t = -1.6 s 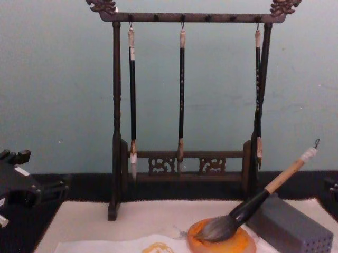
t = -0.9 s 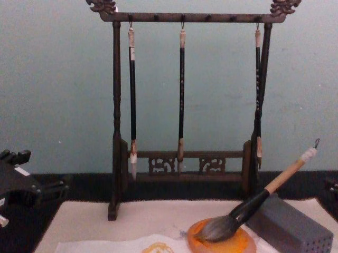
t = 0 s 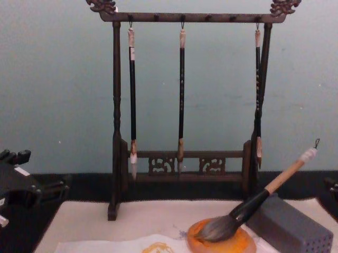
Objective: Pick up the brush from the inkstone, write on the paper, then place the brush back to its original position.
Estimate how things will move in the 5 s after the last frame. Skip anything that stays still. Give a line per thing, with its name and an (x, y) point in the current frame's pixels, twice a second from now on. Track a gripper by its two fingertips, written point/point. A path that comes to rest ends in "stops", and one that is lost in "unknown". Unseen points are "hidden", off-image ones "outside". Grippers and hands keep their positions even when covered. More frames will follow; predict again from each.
right gripper: (327, 184)/(337, 195) (321, 179)/(337, 192) (315, 174)/(337, 190) (307, 168)/(333, 186) (294, 156)/(317, 182) (283, 151)/(305, 180) (276, 151)/(298, 180) (276, 153)/(296, 179) (278, 157)/(294, 175) (282, 161)/(291, 171) (283, 161)/(290, 166)

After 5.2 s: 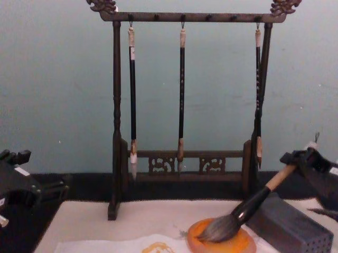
large calligraphy brush with wooden handle: (256, 199) (253, 177) (263, 171) (269, 165) (261, 168) (243, 181) (225, 193) (219, 192) (221, 202) (227, 209) (240, 212)
right gripper: (283, 158)/(290, 164) (278, 129)/(286, 135) (277, 116)/(286, 119) (271, 108)/(281, 106) (254, 113)/(265, 105) (232, 128)/(242, 118) (210, 143)/(220, 131) (204, 143)/(213, 131) (204, 152)/(213, 140) (214, 161)/(223, 148) (231, 164)/(240, 149)

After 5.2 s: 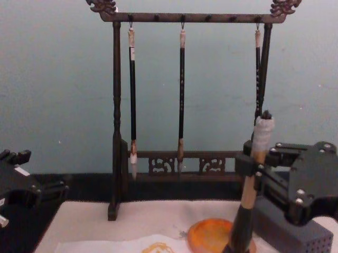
large calligraphy brush with wooden handle: (246, 212) (264, 213) (267, 192) (271, 172) (270, 152) (263, 140) (259, 152) (258, 166) (257, 174) (257, 181) (256, 189)
right gripper: (239, 164)/(248, 149) (258, 164)/(268, 149) (264, 142)/(274, 130) (269, 121)/(280, 110) (273, 99)/(285, 92) (275, 84)/(286, 85) (278, 99)/(288, 103) (283, 115)/(291, 120) (283, 129)/(291, 134) (285, 136)/(292, 142) (284, 146)/(291, 152)

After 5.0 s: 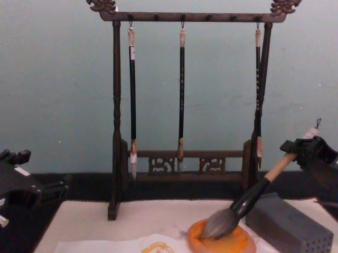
large calligraphy brush with wooden handle: (256, 189) (255, 192) (255, 194) (256, 196) (257, 198) stops
right gripper: (284, 146)/(291, 152) (284, 149)/(291, 155) (285, 149)/(293, 156) (281, 144)/(298, 164) (279, 140)/(301, 169) (278, 137)/(303, 172) (287, 140)/(313, 169) (297, 143)/(323, 165) (273, 153)/(311, 152) (266, 169)/(306, 163) (265, 170)/(305, 163)

